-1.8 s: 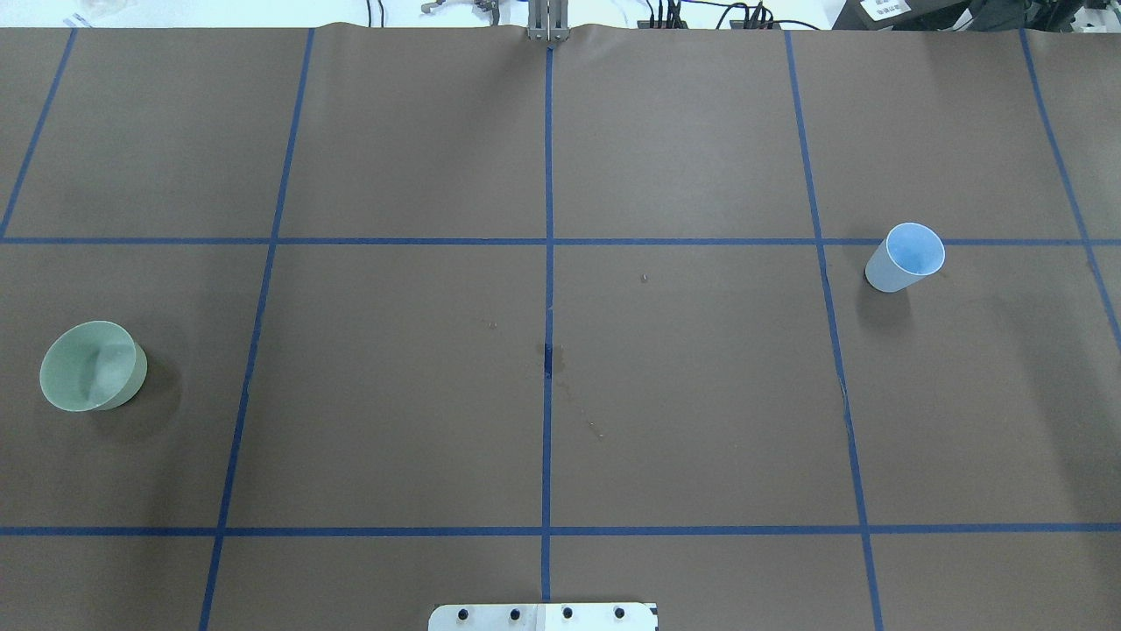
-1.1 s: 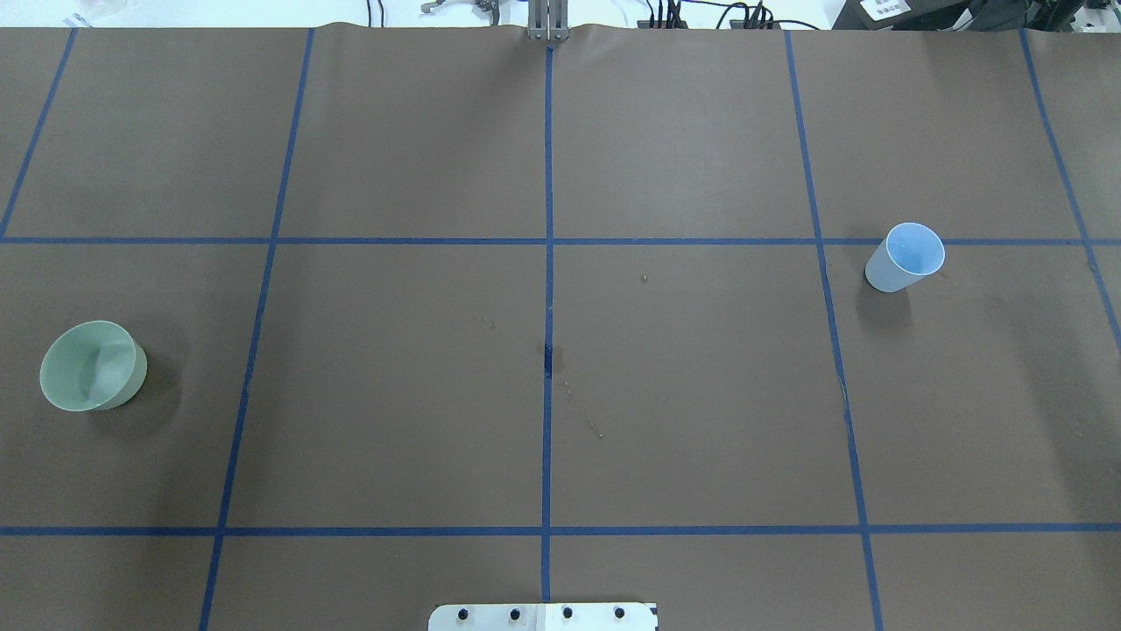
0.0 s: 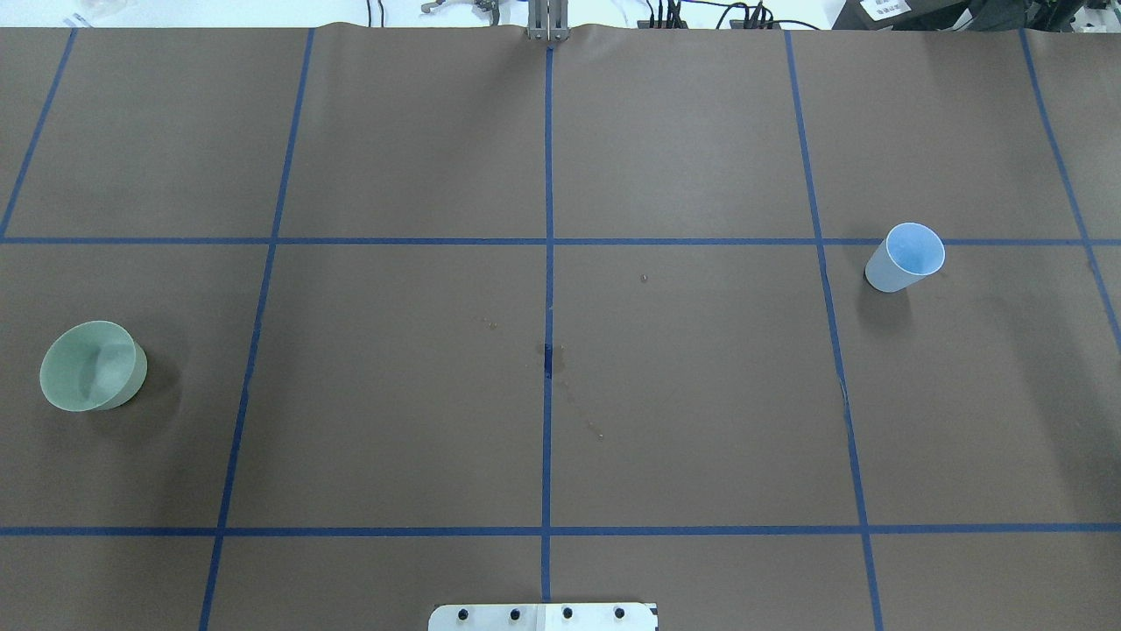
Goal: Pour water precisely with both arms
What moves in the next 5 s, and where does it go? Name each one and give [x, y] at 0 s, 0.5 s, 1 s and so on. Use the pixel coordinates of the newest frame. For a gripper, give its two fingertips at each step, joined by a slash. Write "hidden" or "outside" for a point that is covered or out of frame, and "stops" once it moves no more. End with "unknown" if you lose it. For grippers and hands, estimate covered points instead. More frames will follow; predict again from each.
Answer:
pale green bowl: [93, 366] [93, 366] [93, 366] [93, 366] [93, 366] [93, 368] [147, 346] [250, 300] [353, 254] [435, 248] [497, 280]
robot's left gripper: outside outside outside [1, 333]/[60, 345] [28, 354]/[68, 362] [44, 363]/[69, 368] [77, 361]/[79, 361] [160, 302]/[161, 302] [277, 229]/[279, 229] [450, 251]/[452, 251] [511, 295]/[513, 295]

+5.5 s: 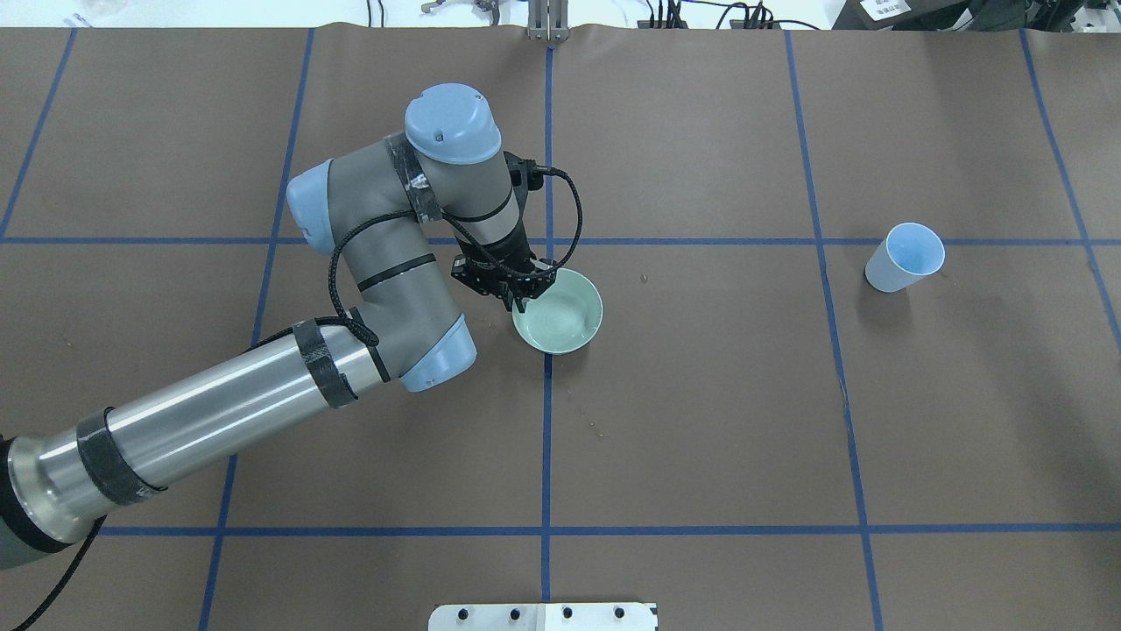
robot's left gripper: [517, 306]/[522, 307] [491, 280]/[535, 282] [358, 183]/[429, 184] [40, 119]/[112, 138] outside outside outside outside outside stops
robot's right gripper: outside outside outside [1086, 260]/outside [1034, 276]/[1107, 277] [966, 281]/[1033, 278] [928, 263]/[994, 264] [871, 284]/[940, 297] [884, 284]/[957, 305] [876, 277]/[944, 305] [857, 274]/[921, 303]

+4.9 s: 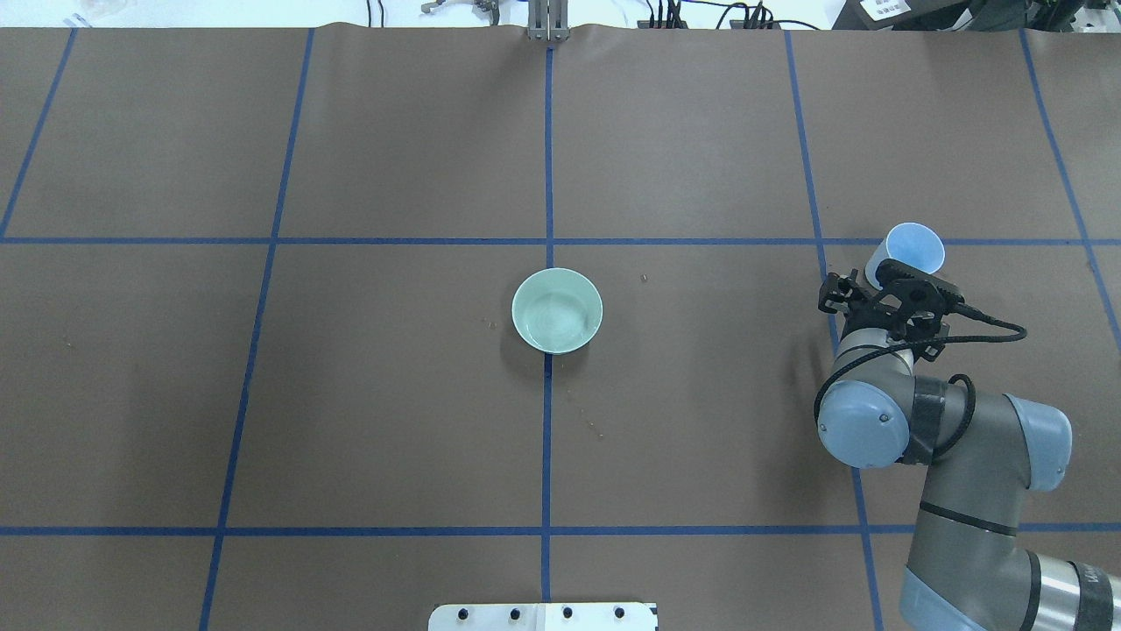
light blue cup: [906, 258] [906, 258] [906, 258] [906, 258] [907, 257] [910, 253] [919, 246] [932, 223] [938, 205] [944, 186] [893, 202]
robot's right gripper: [856, 274]/[920, 302] [864, 277]/[927, 304] [873, 265]/[936, 293] [875, 252]/[937, 280] [869, 242]/[930, 271] [880, 239]/[940, 268] [895, 235]/[941, 256] [911, 209]/[959, 229] [933, 189]/[988, 208] [909, 179]/[965, 193] [874, 188]/[929, 195]

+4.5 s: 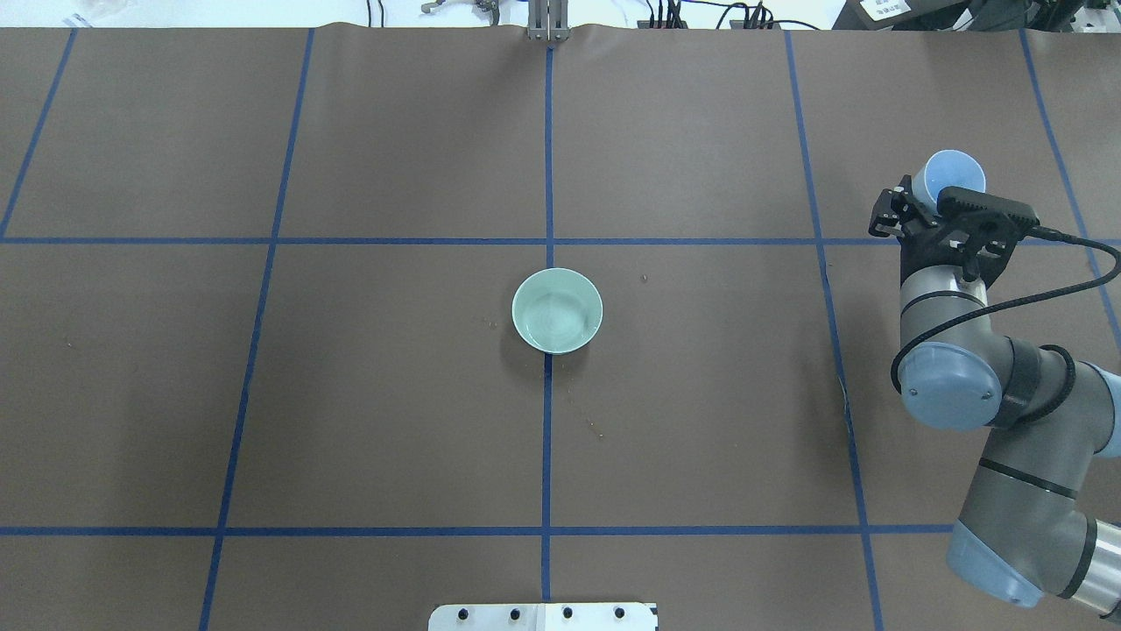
light blue cup: [944, 186] [892, 202] [839, 219] [786, 242] [732, 284] [677, 322] [631, 313] [612, 308] [603, 308] stops
robot's right gripper: [908, 179]/[963, 193] [872, 189]/[927, 195] [810, 206]/[865, 199] [746, 258]/[792, 233] [701, 322]/[733, 279] [655, 350]/[680, 303] [614, 343]/[640, 297] [599, 338]/[626, 293] stops

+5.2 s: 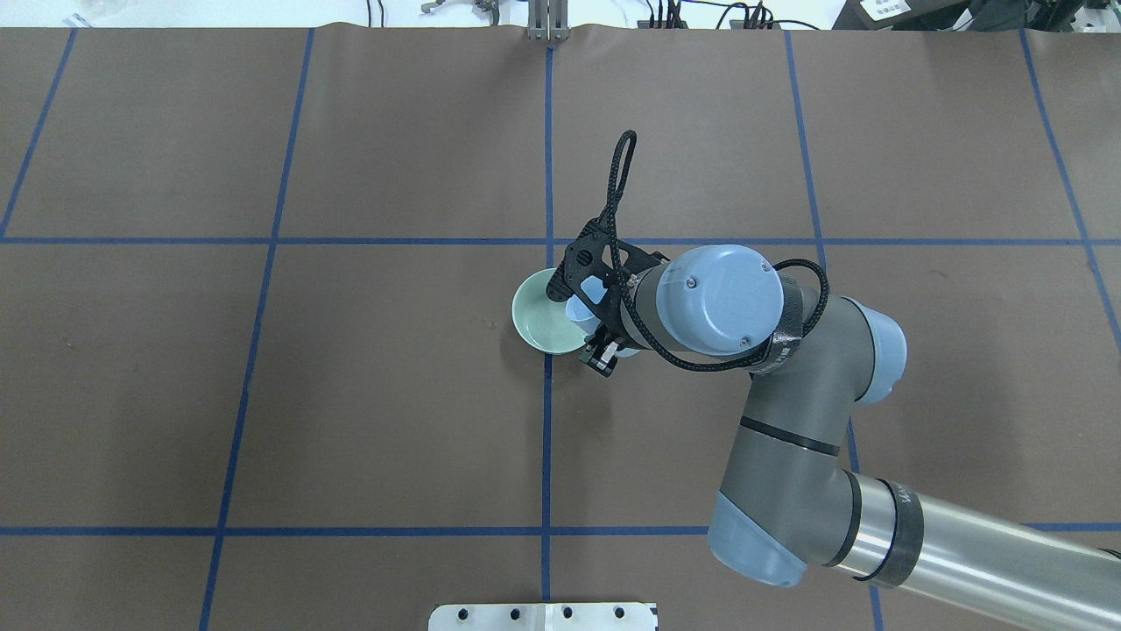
light blue cup: [601, 314] [604, 319] [603, 318] [602, 318] [600, 317] [596, 313] [575, 295] [550, 274] [617, 242] [697, 209] [778, 176]
robot's right gripper: [597, 342]/[624, 297] [599, 345]/[626, 300] [589, 341]/[614, 297] [588, 340]/[613, 295] [591, 340]/[615, 294] [590, 339]/[614, 293] [561, 326]/[588, 280] [531, 295]/[566, 255] [541, 251]/[588, 226] [611, 196]/[665, 188] [734, 178]/[789, 180]

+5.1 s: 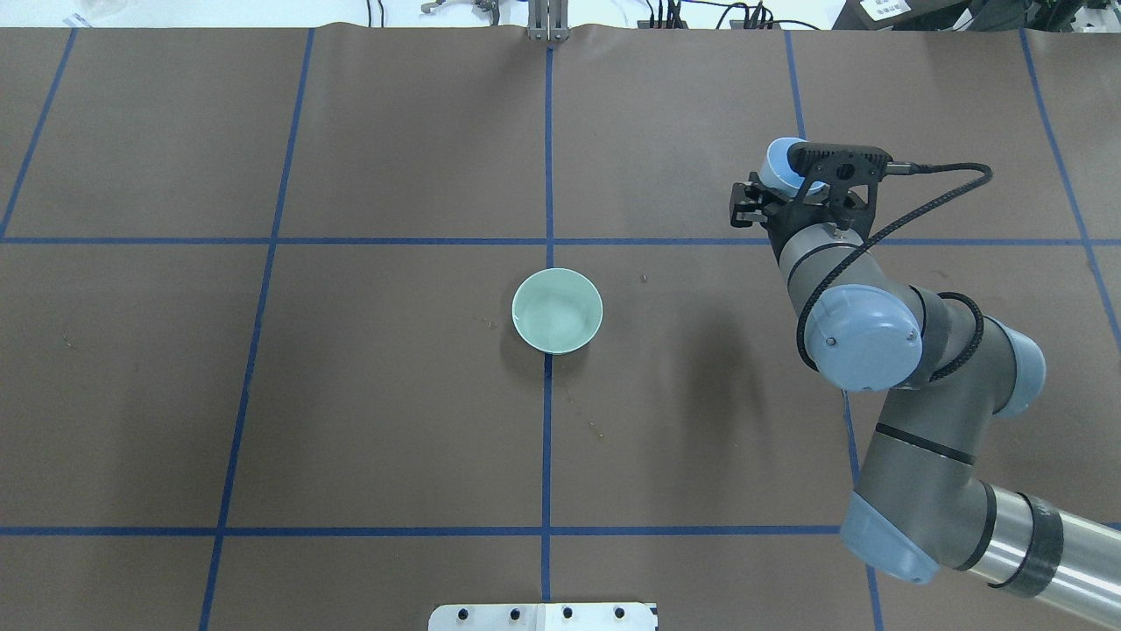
light blue cup: [788, 172] [854, 180] [917, 196] [948, 220] [949, 244] [933, 260] [923, 273] stops
robot's right gripper: [748, 178]/[803, 181] [823, 174]/[879, 184] [889, 194]/[944, 209] [925, 221]/[978, 240] [919, 239]/[970, 258] [908, 246]/[957, 265] [899, 246]/[963, 273] [900, 244]/[964, 270] [910, 233]/[976, 260] [926, 212]/[996, 238] [933, 178]/[1011, 198]

